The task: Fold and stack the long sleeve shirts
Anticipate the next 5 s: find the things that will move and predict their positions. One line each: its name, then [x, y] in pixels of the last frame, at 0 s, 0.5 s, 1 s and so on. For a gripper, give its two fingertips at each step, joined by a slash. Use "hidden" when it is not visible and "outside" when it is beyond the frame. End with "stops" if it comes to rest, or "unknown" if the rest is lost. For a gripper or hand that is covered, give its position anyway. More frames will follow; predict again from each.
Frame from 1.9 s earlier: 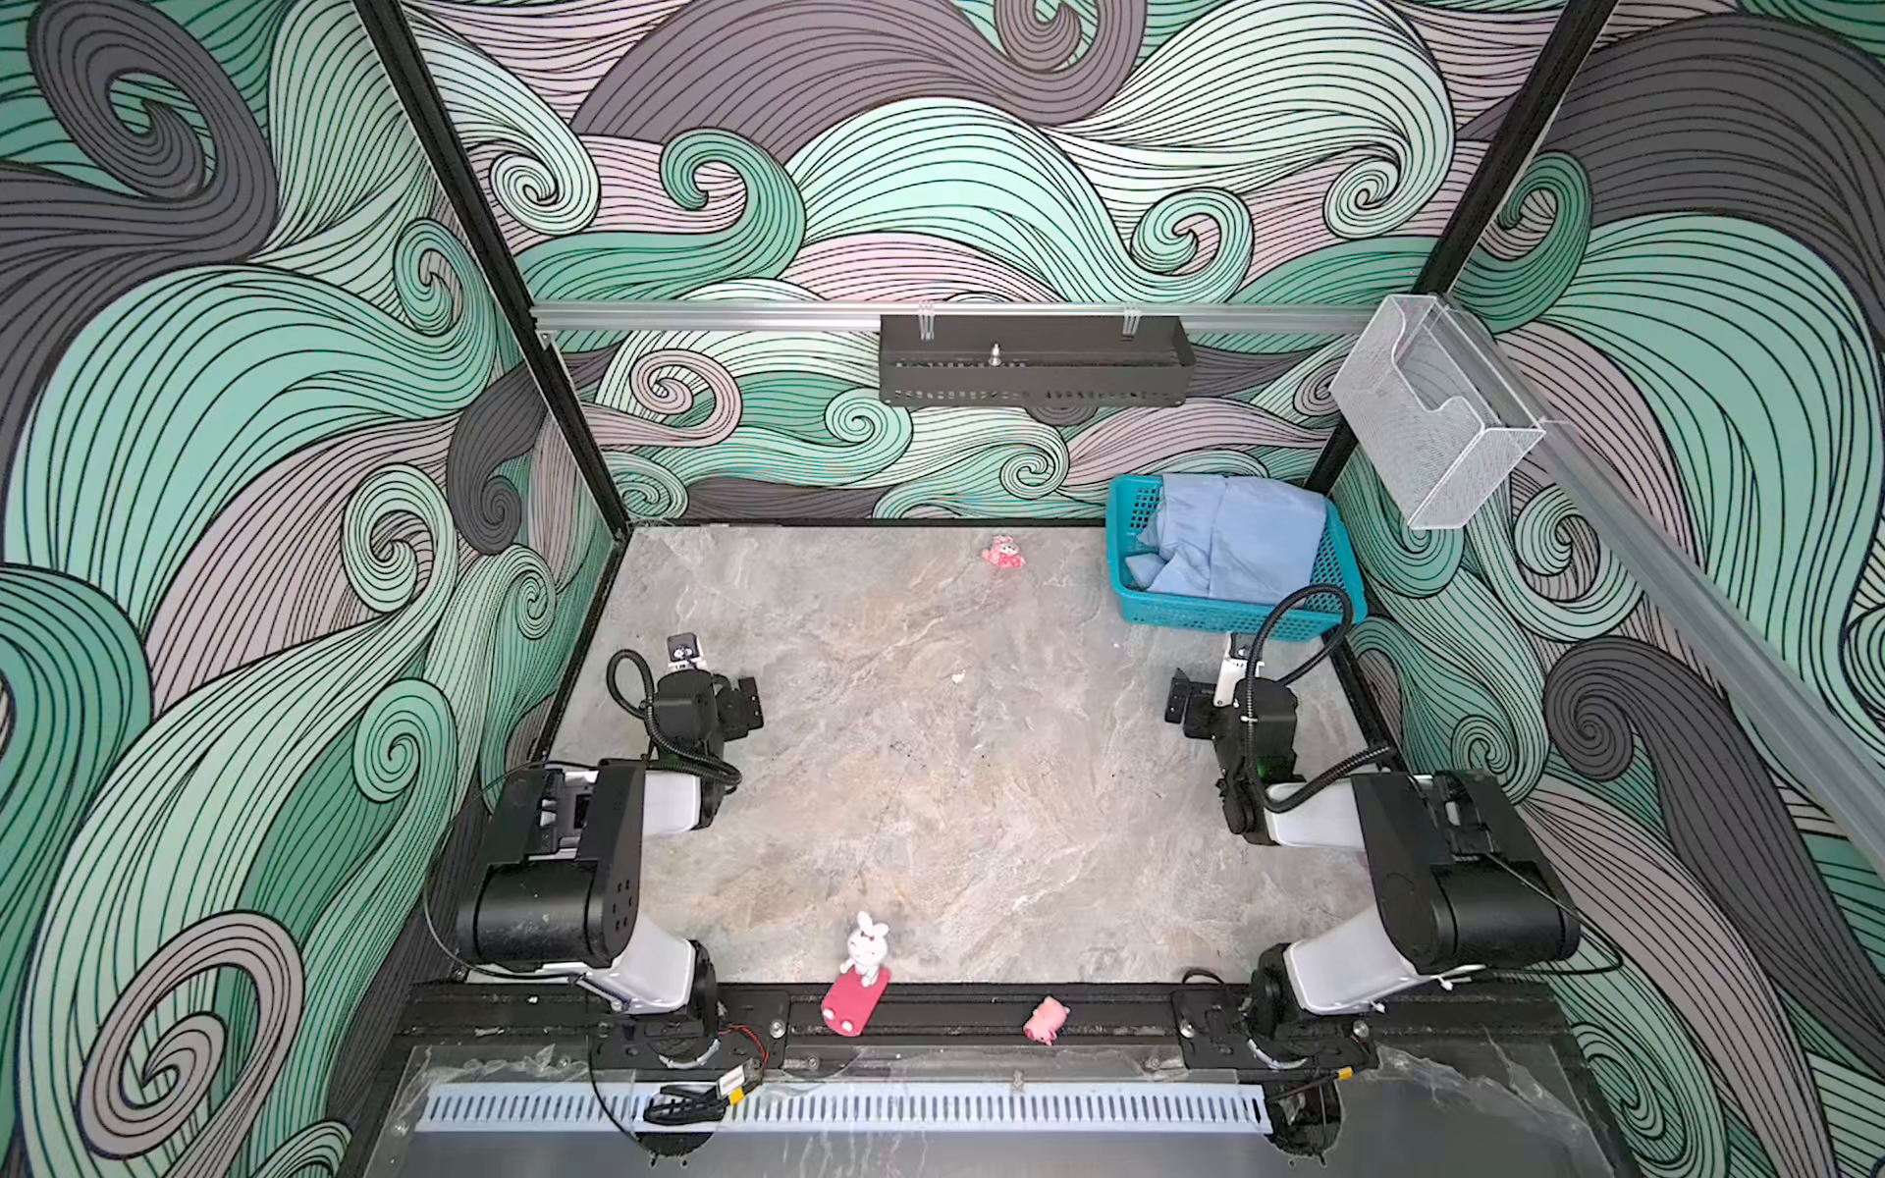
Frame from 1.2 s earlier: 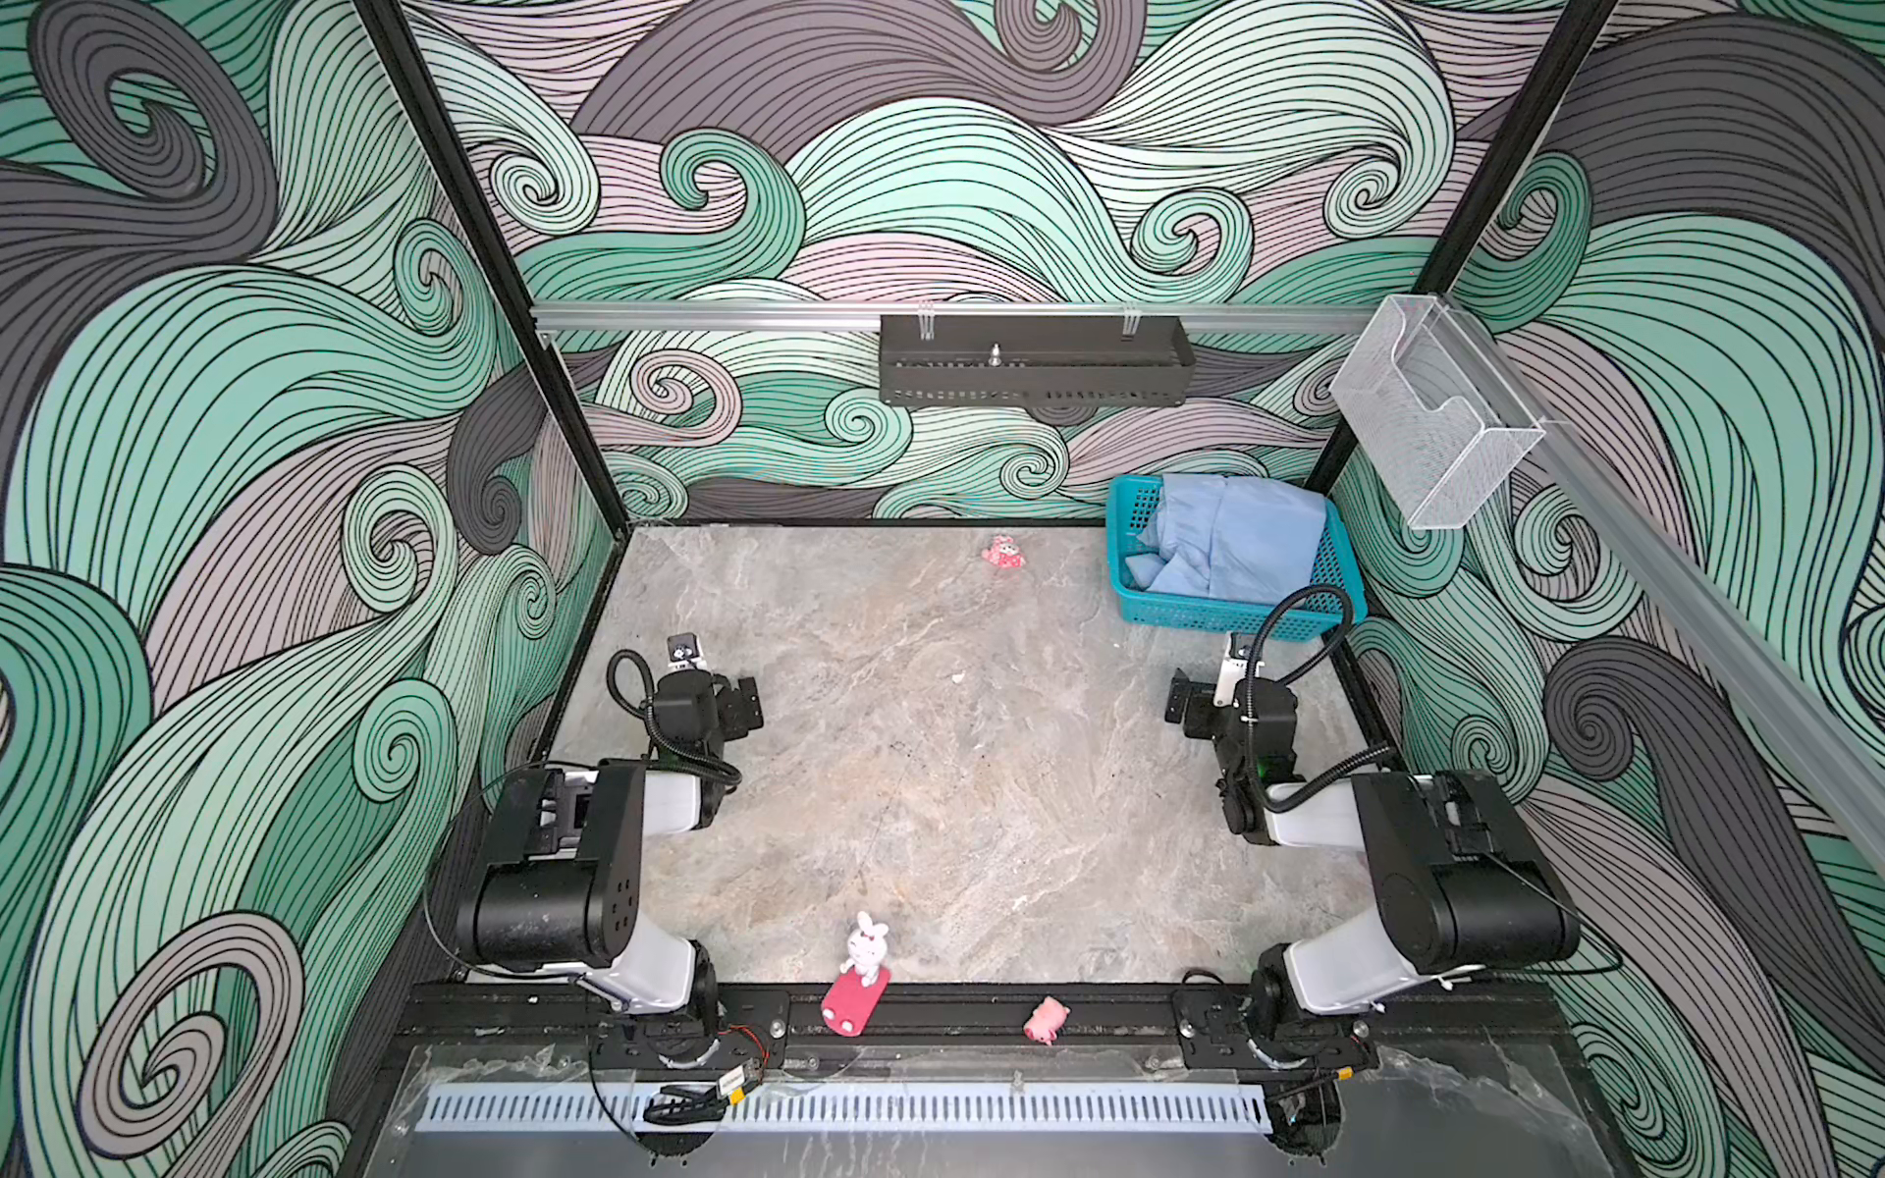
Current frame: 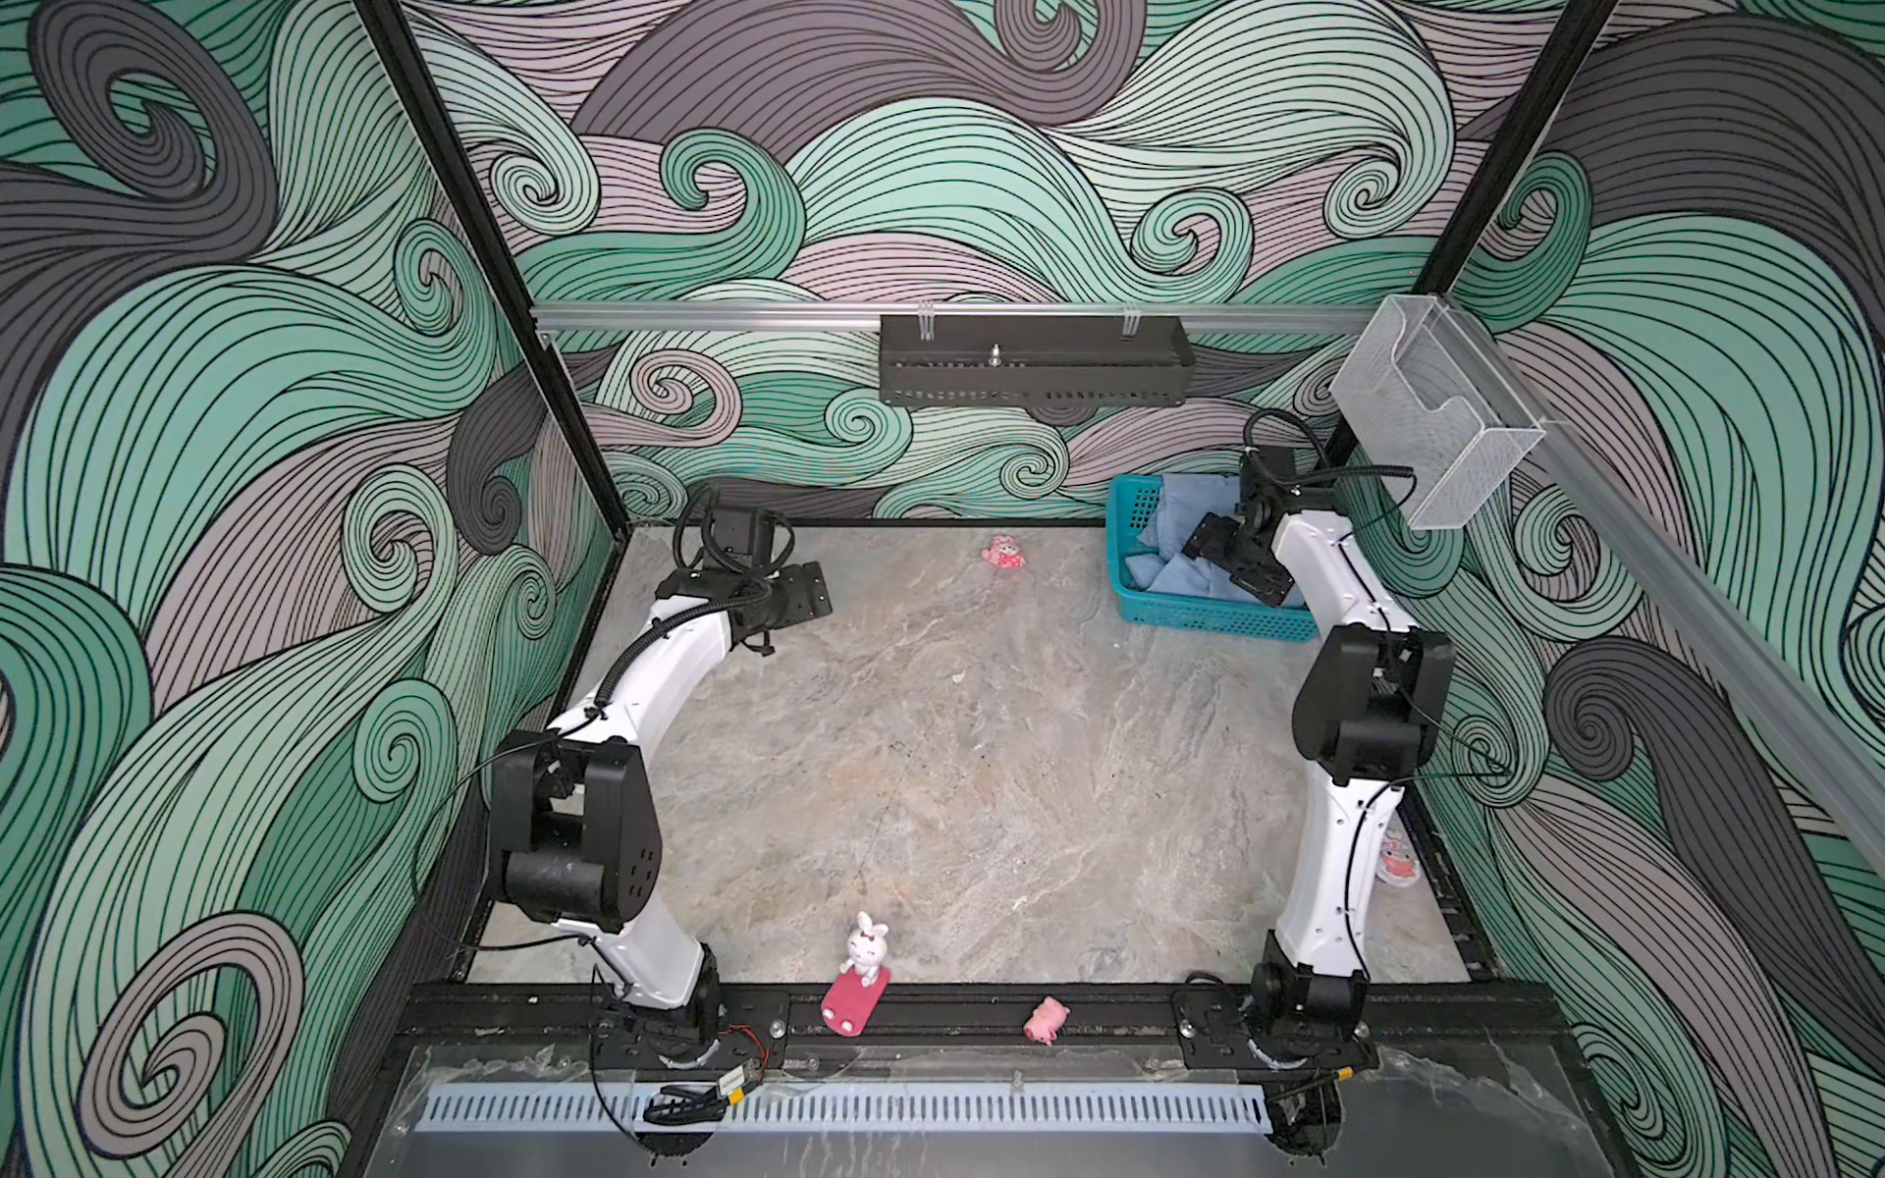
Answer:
light blue long sleeve shirt: [1228, 539] [1228, 539] [1225, 539] [1183, 493] [1119, 508] [1050, 624] [1031, 669] [1030, 667] [1024, 657] [997, 677] [981, 692]
robot's right gripper: [1198, 556]/[1256, 590] [1151, 553]/[1208, 577] [1202, 549]/[1203, 549] [1242, 259]/[1243, 259] [1091, 211]/[1092, 210] [937, 503]/[960, 498] [1064, 516]/[1138, 524] [1121, 553]/[1182, 576] [1125, 527]/[1126, 527] [1001, 546]/[1001, 546] [1038, 612]/[1099, 605]

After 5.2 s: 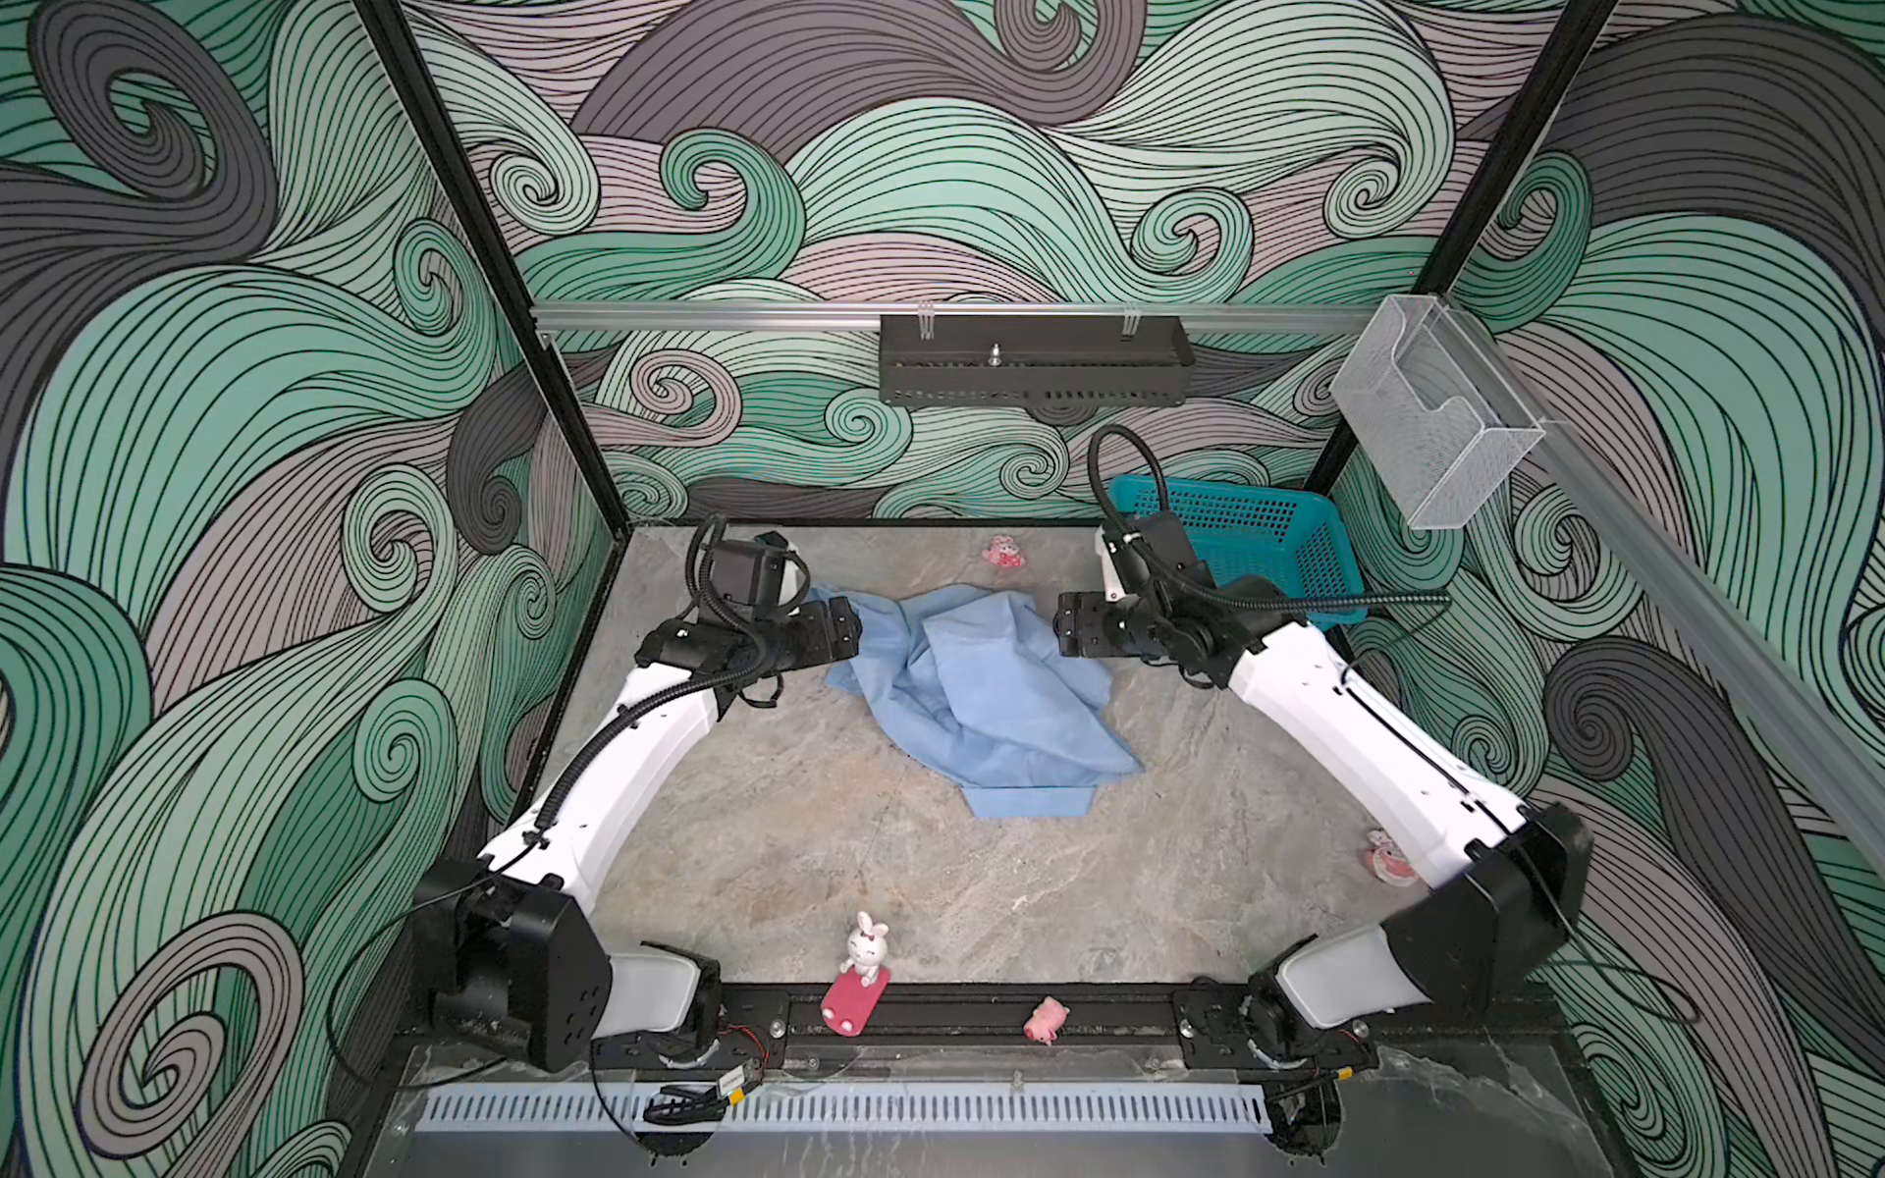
light blue long sleeve shirt: [981, 692] [981, 692] [993, 674] [989, 668] [985, 661] [981, 654] [1013, 725] [1047, 720] [1070, 706] stops
robot's left gripper: [797, 640]/[858, 625] [851, 649]/[907, 632] [861, 681]/[862, 680] [791, 703]/[824, 689] [725, 690]/[767, 663] [726, 688]/[766, 661] [802, 696]/[840, 666] [896, 760]/[932, 728] [927, 725]/[951, 699] [927, 714]/[945, 665] [955, 686]/[956, 682]
robot's right gripper: [1055, 626]/[1119, 625] [984, 757]/[1041, 756] [1025, 711]/[1065, 717] [960, 661]/[1011, 653] [846, 677]/[899, 645] [902, 612]/[903, 611] [1046, 642]/[1047, 641] [1114, 650]/[1116, 649] [1135, 635]/[1136, 635] [1147, 637]/[1148, 637] [1151, 639]/[1152, 638]

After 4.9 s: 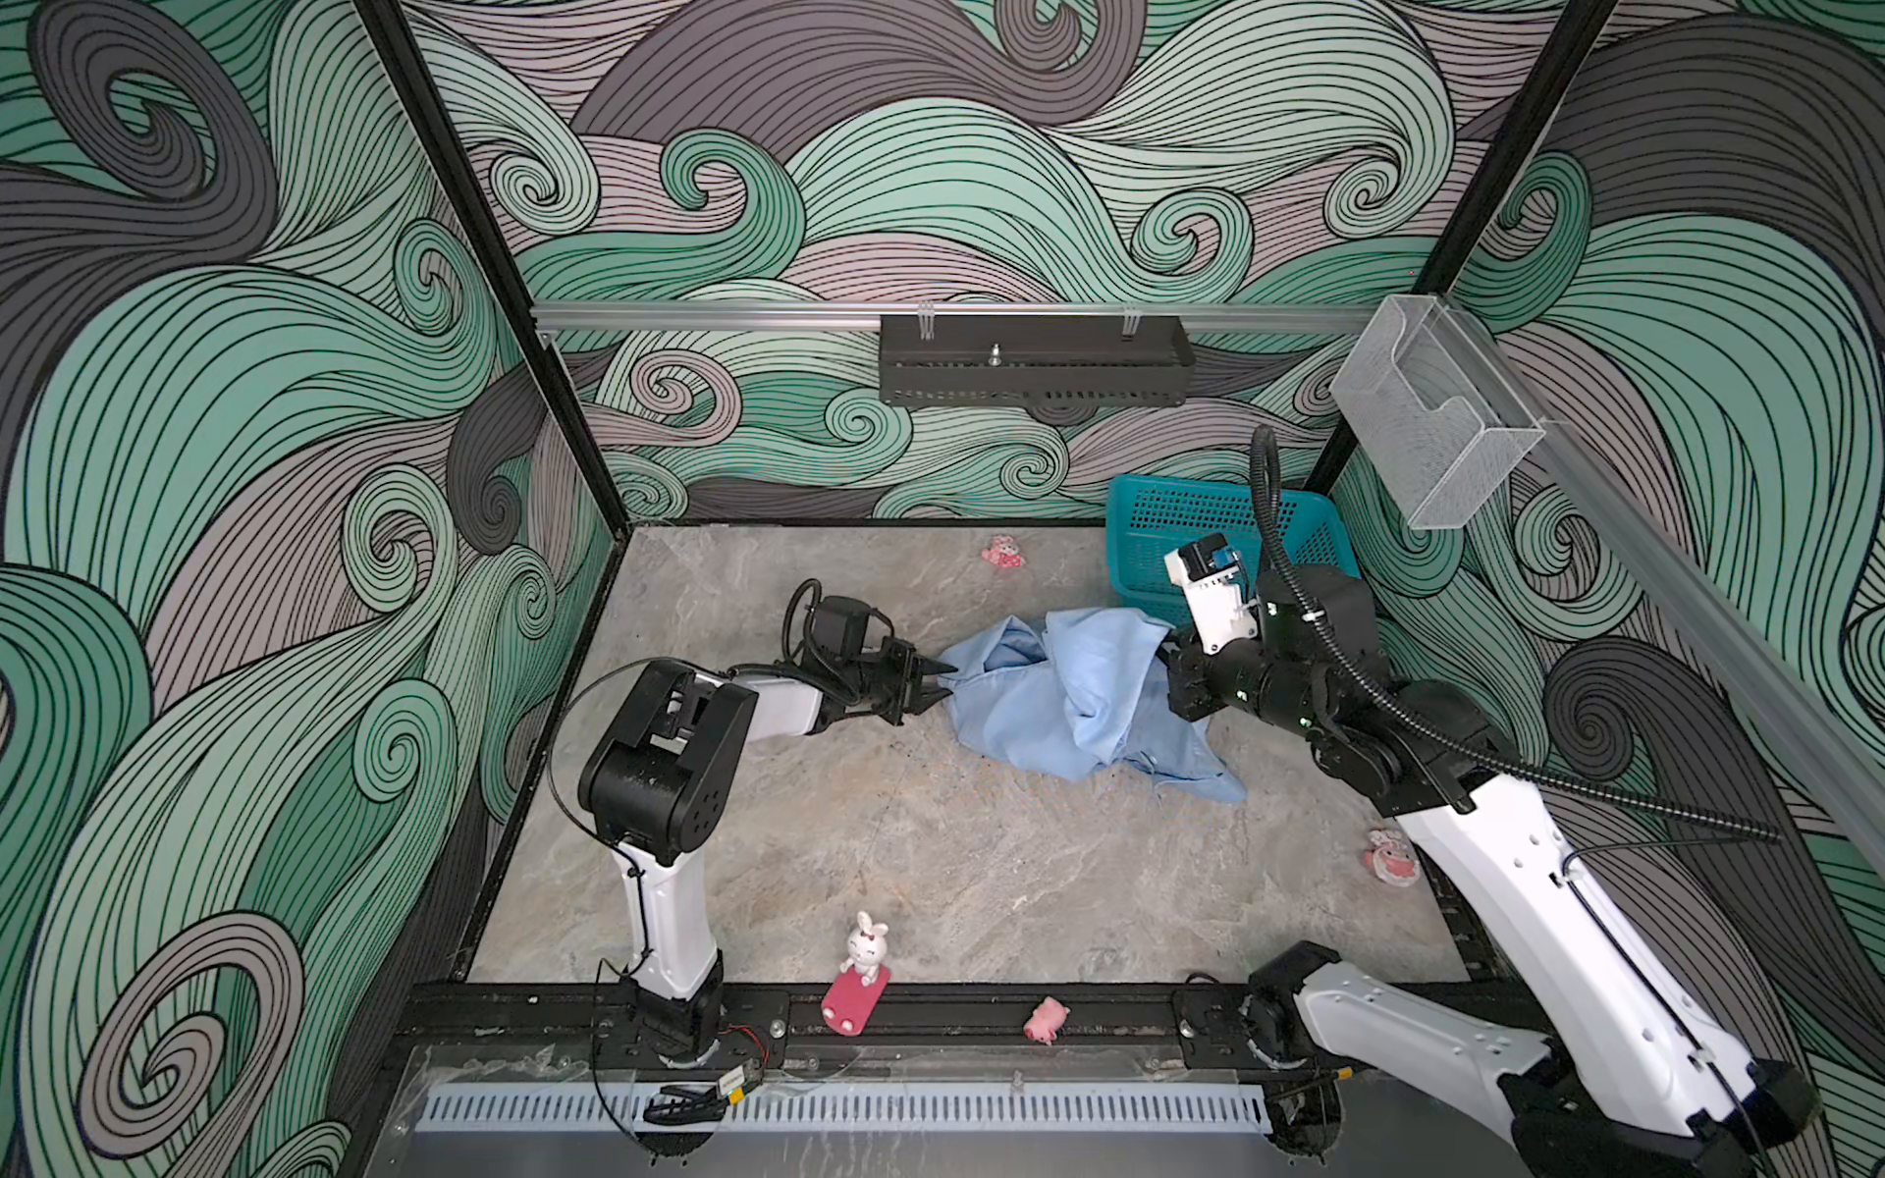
light blue long sleeve shirt: [1081, 698] [1072, 698] [910, 542] [898, 616] [914, 664] [928, 707] stops
robot's left gripper: [952, 691]/[956, 671] [912, 643]/[912, 642] [760, 401]/[760, 400] [774, 643]/[775, 642] [760, 759]/[788, 716] [758, 729]/[786, 692] [758, 765]/[784, 742] [752, 759]/[753, 759] [710, 890]/[745, 856] [746, 805]/[767, 784] [765, 726]/[782, 709]
robot's right gripper: [1151, 639]/[1152, 638] [1148, 638]/[1149, 637] [1086, 493]/[1087, 492] [1075, 624]/[1076, 624] [1073, 752]/[1122, 714] [1069, 701]/[1117, 699] [1058, 731]/[1103, 737] [1066, 746]/[1109, 751] [1072, 737]/[1116, 743] [1066, 720]/[1098, 724] [1090, 734]/[1119, 740]

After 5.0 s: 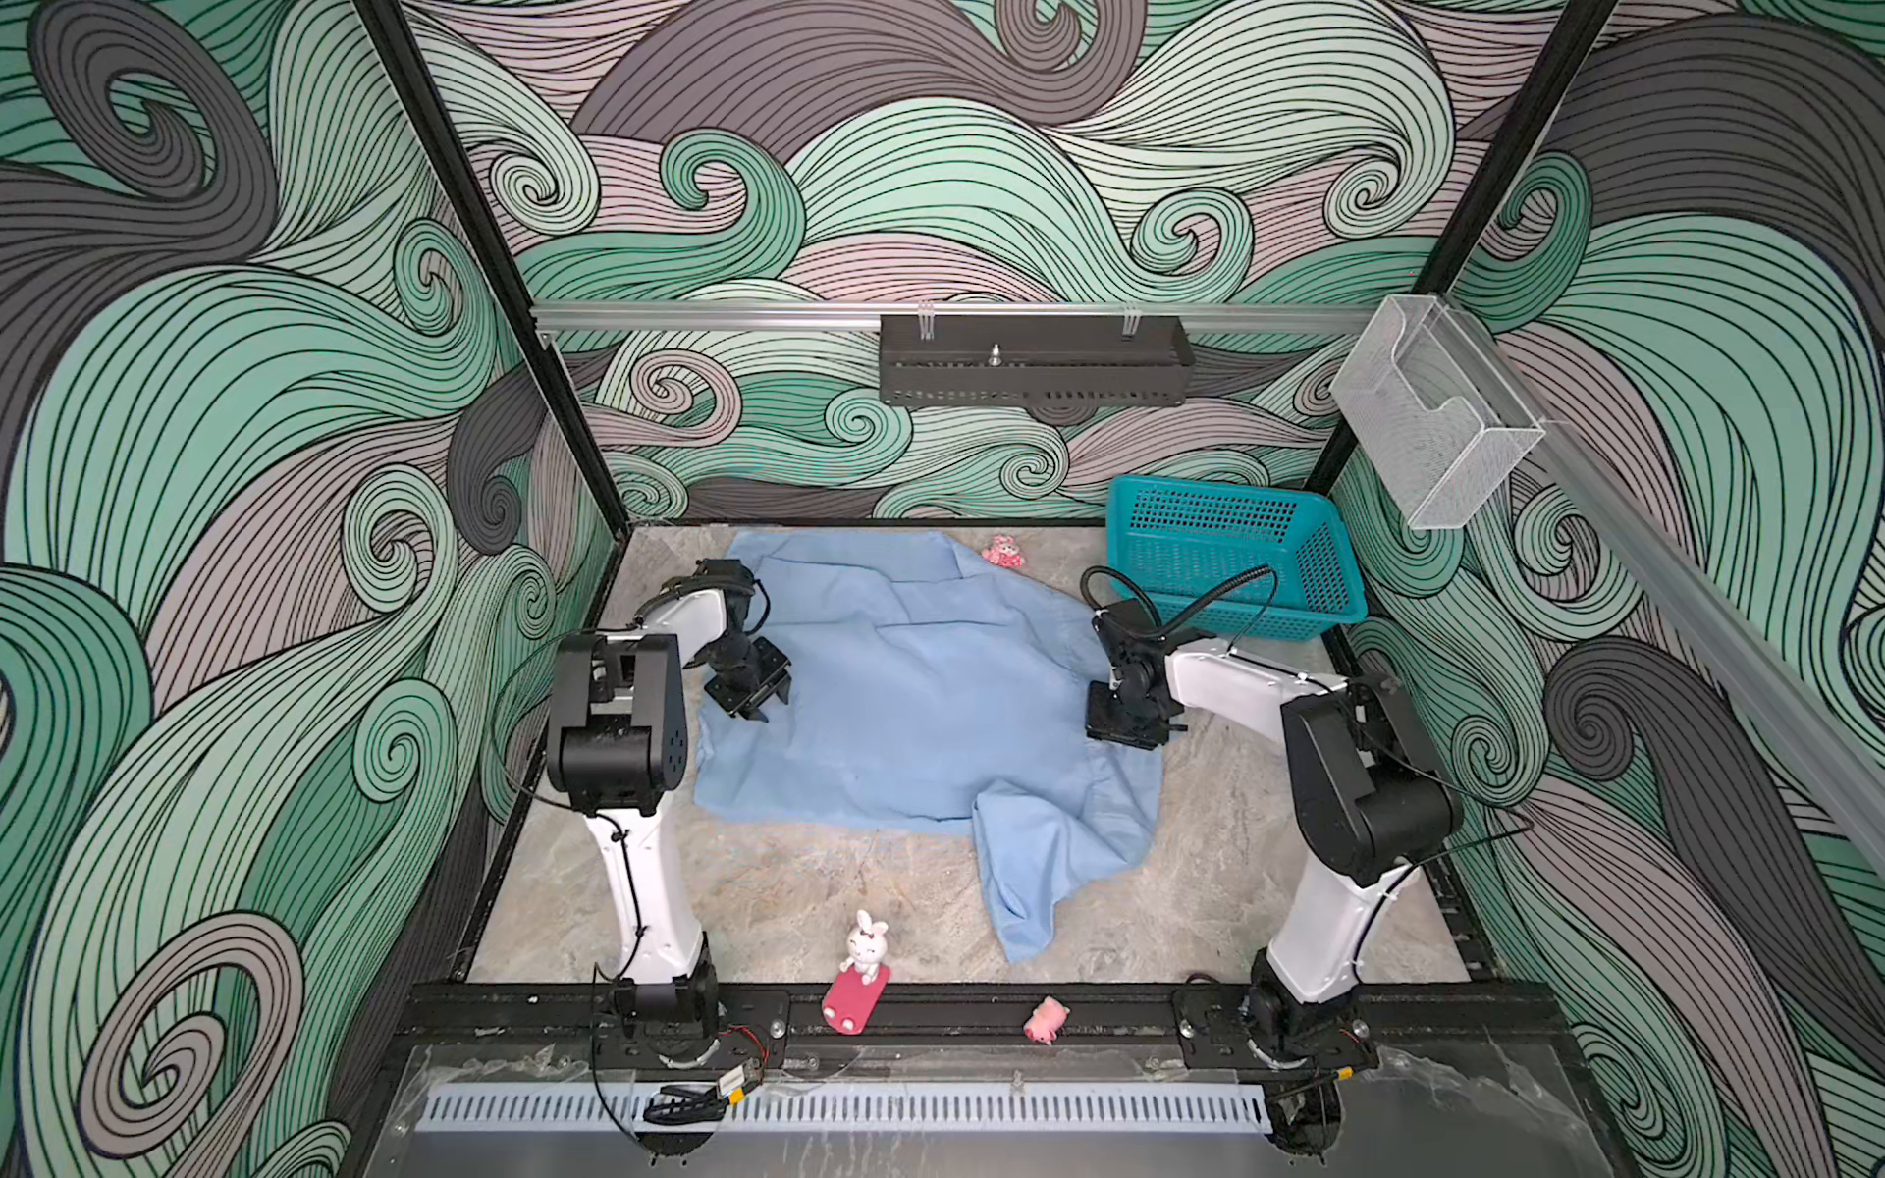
robot's left gripper: [766, 719]/[784, 702] [734, 693]/[763, 664] [701, 795]/[719, 761] [727, 681]/[729, 679] [706, 753]/[715, 744] [694, 810]/[711, 792] [721, 783]/[730, 772] [700, 787]/[721, 764] [752, 555]/[768, 538] [794, 581]/[804, 570] [737, 600]/[742, 593]
robot's right gripper: [1092, 734]/[1121, 740] [1079, 711]/[1111, 719] [1068, 713]/[1102, 720] [1070, 718]/[1103, 726] [1073, 730]/[1107, 737] [1083, 759]/[1118, 766] [1080, 754]/[1116, 759] [1015, 750]/[1052, 749] [1032, 789]/[1069, 787] [1037, 795]/[1075, 793] [1058, 813]/[1097, 811]

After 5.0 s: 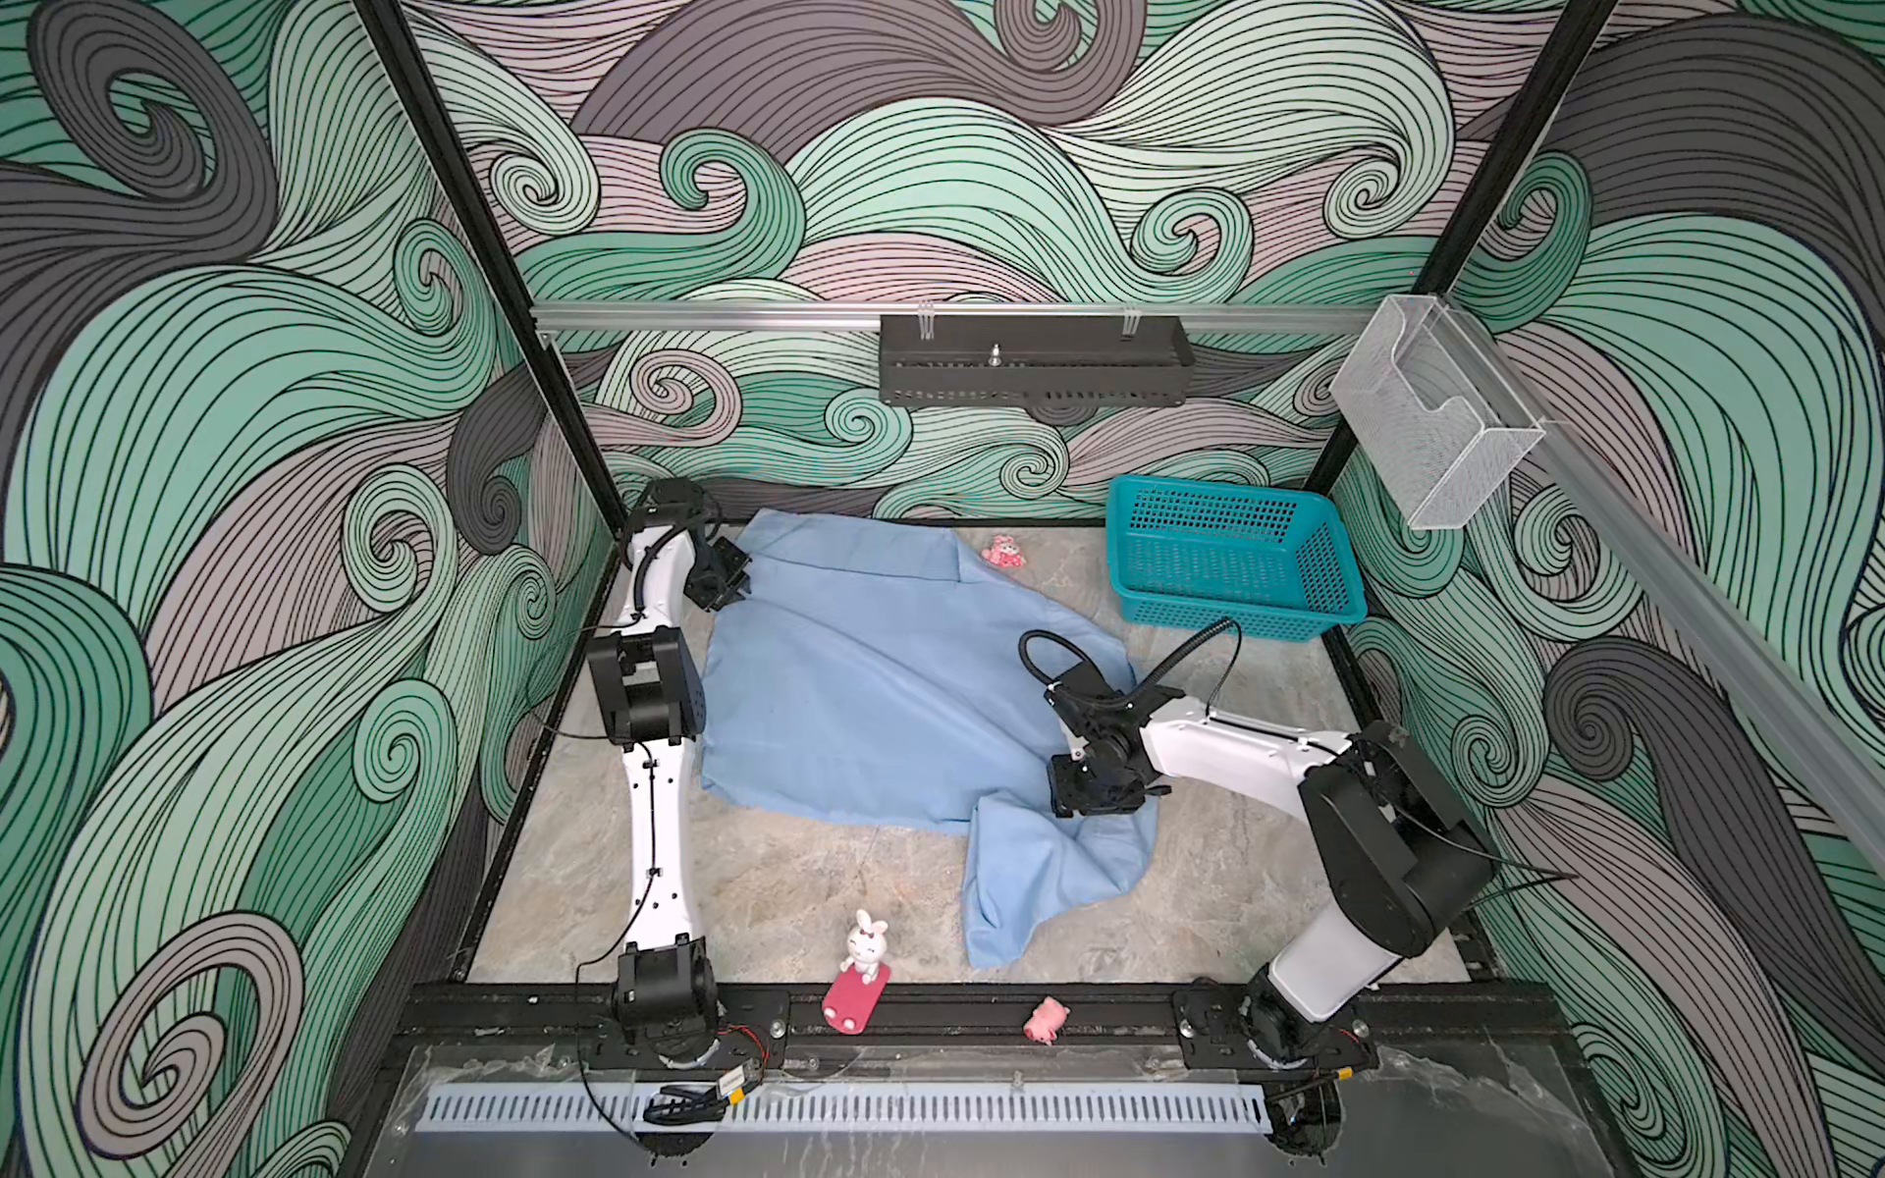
robot's left gripper: [742, 599]/[747, 593] [741, 619]/[758, 597] [739, 744]/[760, 718] [710, 791]/[737, 767] [702, 740]/[728, 715] [684, 734]/[715, 699] [696, 782]/[726, 745] [694, 781]/[723, 743] [698, 796]/[728, 759] [700, 833]/[730, 795] [690, 837]/[706, 814]
robot's right gripper: [1057, 812]/[1096, 810] [1047, 781]/[1091, 780] [1032, 698]/[1070, 702] [1038, 669]/[1077, 675] [1016, 632]/[1053, 637] [1021, 743]/[1073, 736] [1017, 890]/[1065, 886] [1070, 864]/[1070, 864] [1114, 914]/[1151, 919] [1109, 873]/[1167, 881] [1105, 878]/[1136, 881]

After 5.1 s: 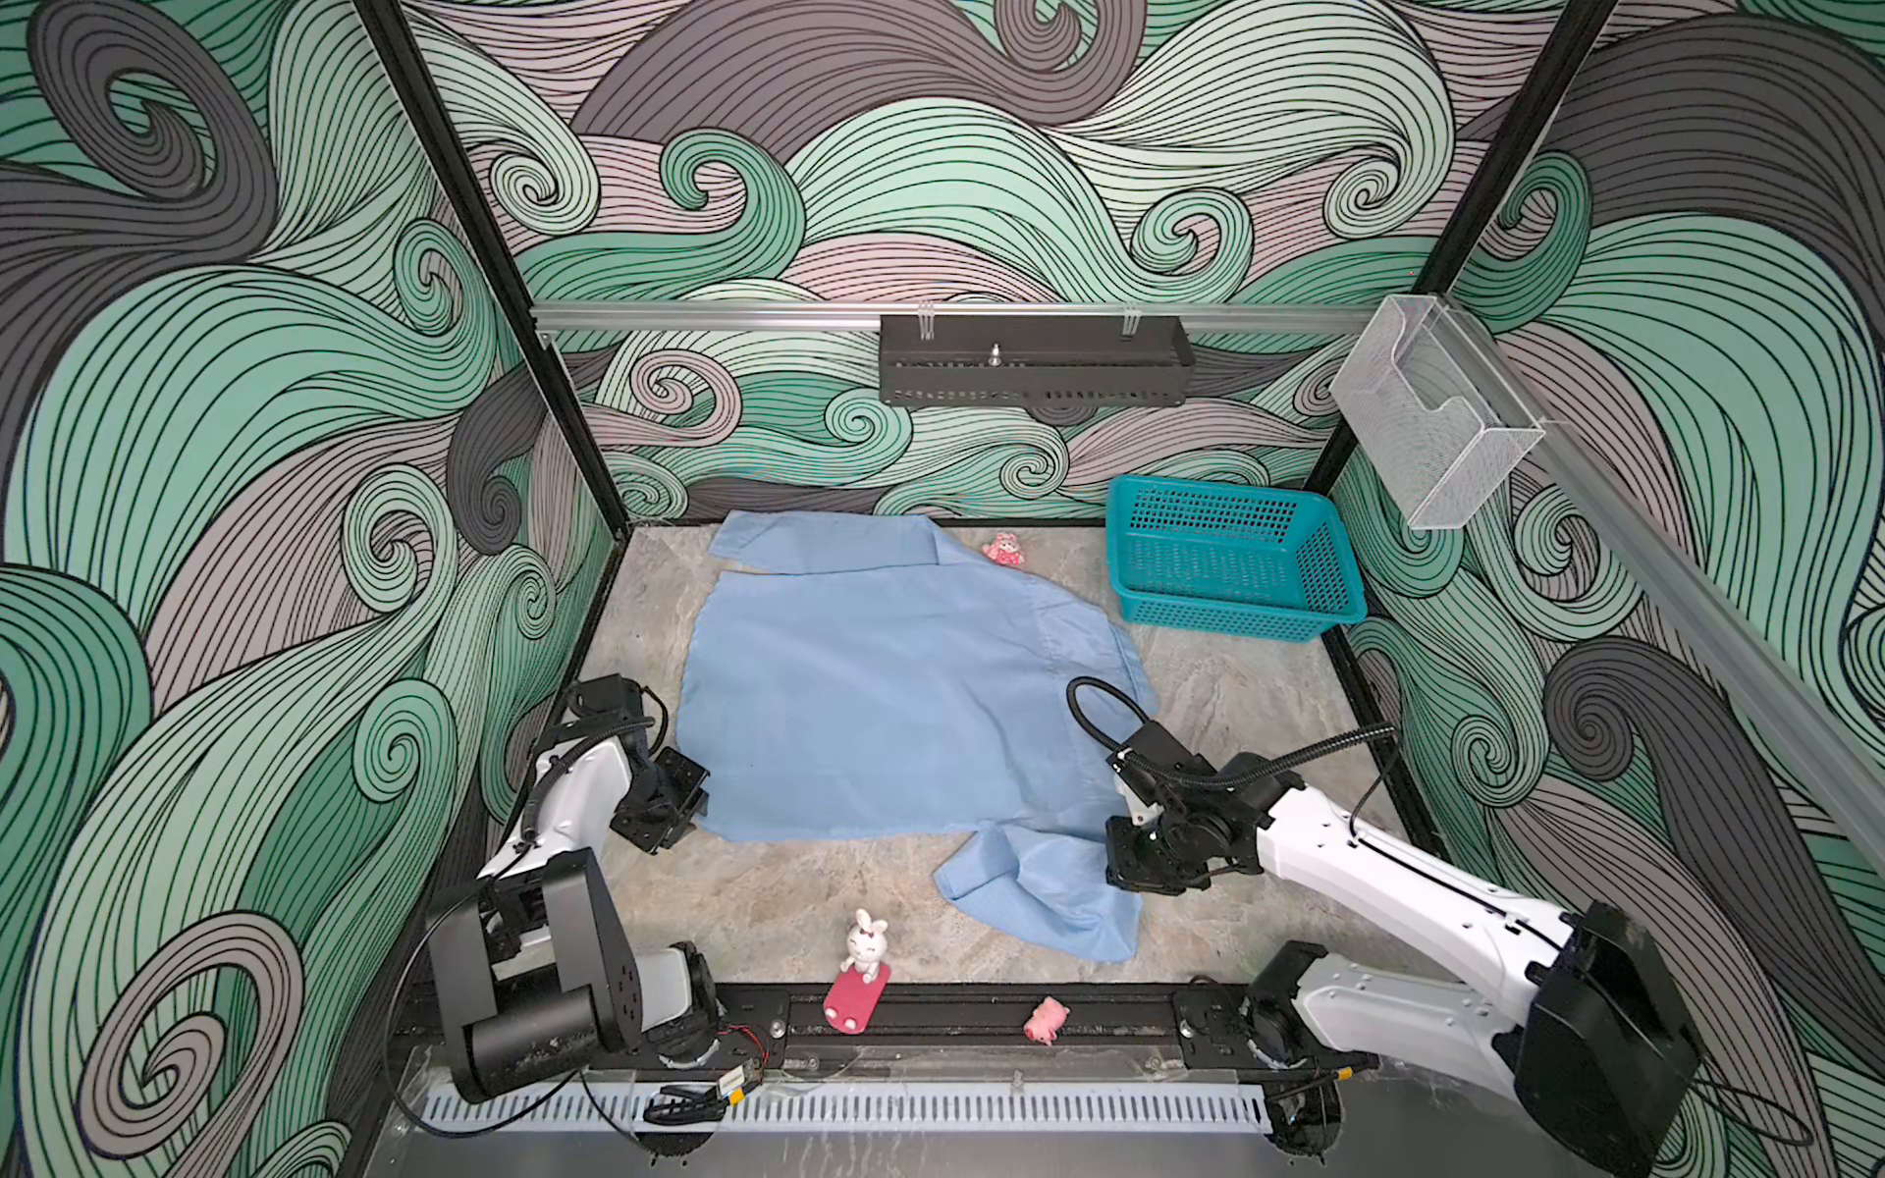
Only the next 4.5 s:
light blue long sleeve shirt: [919, 704] [919, 695] [915, 677] [907, 669] [904, 663] stops
robot's left gripper: [695, 826]/[704, 813] [697, 778]/[698, 777] [698, 725]/[698, 725] [694, 688]/[695, 687] [701, 678]/[701, 677] [701, 676]/[726, 648] [909, 779]/[955, 777] [1005, 827]/[1053, 849] [987, 852]/[1013, 871] [982, 716]/[983, 716]
robot's right gripper: [1109, 879]/[1125, 880] [1106, 851]/[1107, 851] [1097, 756]/[1098, 756] [1076, 723]/[1077, 723] [1063, 711]/[1064, 711] [1057, 679]/[1102, 684] [1133, 720]/[1182, 730] [1151, 738]/[1200, 751] [1151, 739]/[1199, 752] [1135, 752]/[1180, 764]

